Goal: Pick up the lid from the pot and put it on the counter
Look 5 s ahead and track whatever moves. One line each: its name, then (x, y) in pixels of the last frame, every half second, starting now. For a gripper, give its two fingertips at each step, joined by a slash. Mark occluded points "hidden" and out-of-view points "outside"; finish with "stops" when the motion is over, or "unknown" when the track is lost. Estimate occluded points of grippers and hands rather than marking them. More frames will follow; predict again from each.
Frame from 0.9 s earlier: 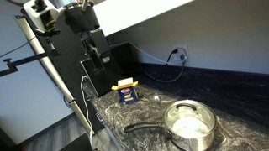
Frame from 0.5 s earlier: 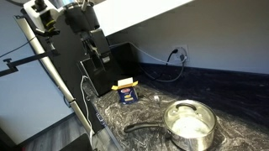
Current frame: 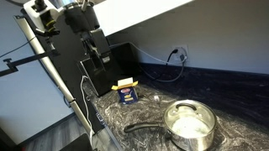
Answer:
glass lid with black handle: (190, 118) (190, 118) (190, 118) (190, 118) (190, 118) (190, 118) (189, 117) (186, 112) (184, 108) (173, 104) (153, 100)
gripper: (110, 69)/(100, 67) (116, 65)/(107, 63) (141, 71)/(136, 63) (162, 91)/(163, 77) (176, 109)/(181, 91) (182, 116)/(186, 100) (186, 117)/(188, 107) (187, 112)/(188, 109) (185, 104)/(185, 101) (170, 89)/(170, 87) (141, 77)/(140, 76)

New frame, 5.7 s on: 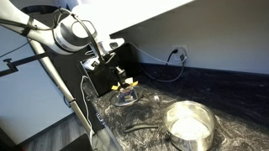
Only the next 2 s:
glass lid with black handle: (126, 96) (131, 110) (131, 118) stops
gripper: (126, 87)/(125, 86) (130, 101)/(129, 100) (130, 111)/(128, 111) (132, 111)/(129, 110) (132, 101)/(125, 98)

